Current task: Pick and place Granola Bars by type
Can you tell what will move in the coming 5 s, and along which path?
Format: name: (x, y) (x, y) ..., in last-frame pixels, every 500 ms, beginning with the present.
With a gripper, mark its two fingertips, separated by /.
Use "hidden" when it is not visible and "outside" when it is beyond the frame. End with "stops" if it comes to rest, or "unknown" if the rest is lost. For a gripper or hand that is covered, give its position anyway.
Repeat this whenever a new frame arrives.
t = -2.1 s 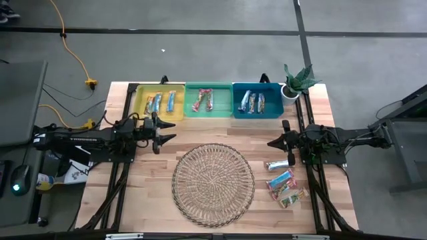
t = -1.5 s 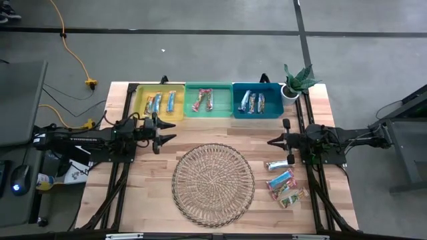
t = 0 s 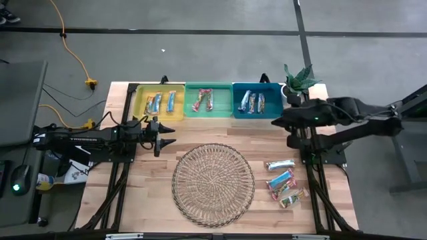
robot's right gripper: (271, 124)/(271, 124) (274, 149)/(274, 149) (282, 162)/(282, 162) (284, 172)/(284, 172) (280, 177)/(280, 177) (282, 175)/(281, 172) (276, 170)/(273, 159) (274, 171)/(273, 160) (274, 171)/(272, 161) (274, 171)/(273, 161) (273, 168)/(273, 163)

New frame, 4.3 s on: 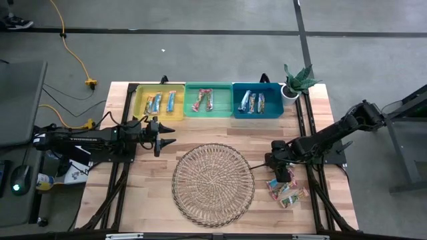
silver and blue granola bar: (280, 164) (281, 164) (276, 164) (254, 160) (234, 143) (229, 133) (218, 117) (189, 108) (172, 96) (173, 92) (173, 96)
bright blue granola bar: (280, 179) (280, 179) (277, 184) (274, 186) stops
robot's right gripper: (274, 172)/(273, 162) (274, 169)/(273, 162) (267, 168)/(266, 164) (244, 163)/(244, 159) (225, 142)/(224, 138) (223, 134)/(222, 129) (214, 114)/(214, 109) (180, 105)/(180, 100) (164, 95)/(164, 91) (167, 91)/(168, 89) (167, 90)/(169, 89)

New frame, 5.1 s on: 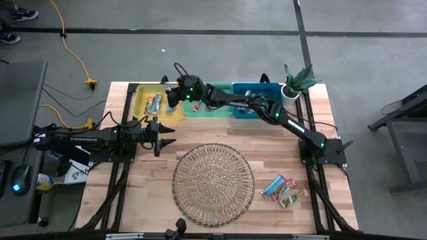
robot's right gripper: (167, 91)/(169, 90) (172, 91)/(175, 90) (172, 95)/(176, 93) (171, 96)/(177, 94) (160, 94)/(162, 89) (183, 115)/(181, 106) (227, 141)/(224, 132) (254, 148)/(250, 138) (289, 154)/(286, 144) (299, 188)/(296, 180) (302, 200)/(299, 191)

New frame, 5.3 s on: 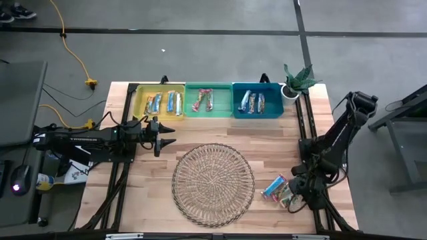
green and white granola bar: (294, 198) (294, 198) (294, 198) (293, 200) (292, 201) (292, 203) (270, 206) (239, 173) (202, 147) (169, 116) (159, 94)
robot's right gripper: (303, 201)/(299, 193) (299, 201)/(295, 193) (299, 203)/(294, 194) (295, 201)/(291, 193) (294, 198)/(292, 193) (293, 207)/(291, 203) (268, 208)/(265, 203) (235, 172)/(234, 167) (202, 148)/(202, 142) (165, 122)/(165, 117) (157, 92)/(159, 90)

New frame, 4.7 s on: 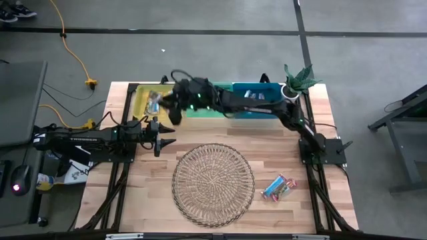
green and white granola bar: (157, 101) (161, 90) (165, 92) (169, 97) (173, 103) stops
robot's right gripper: (160, 103)/(162, 99) (159, 91)/(161, 90) (168, 90)/(171, 90) (170, 102)/(172, 102) (172, 101)/(177, 101) (161, 102)/(165, 99) (188, 113)/(188, 107) (234, 131)/(232, 123) (271, 145)/(269, 136) (287, 168)/(282, 160) (288, 183)/(283, 176)

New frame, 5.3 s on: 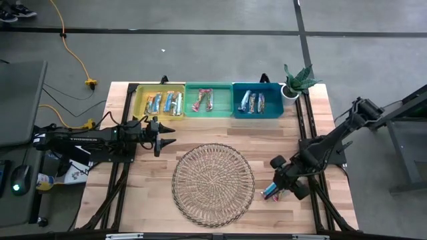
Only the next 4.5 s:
robot's right gripper: (285, 189)/(280, 182) (277, 189)/(271, 181) (275, 190)/(270, 182) (275, 190)/(270, 183) (271, 193)/(266, 185) (265, 200)/(261, 192) (267, 205)/(262, 197) (272, 206)/(267, 198) (272, 200)/(268, 191) (266, 197)/(263, 188)

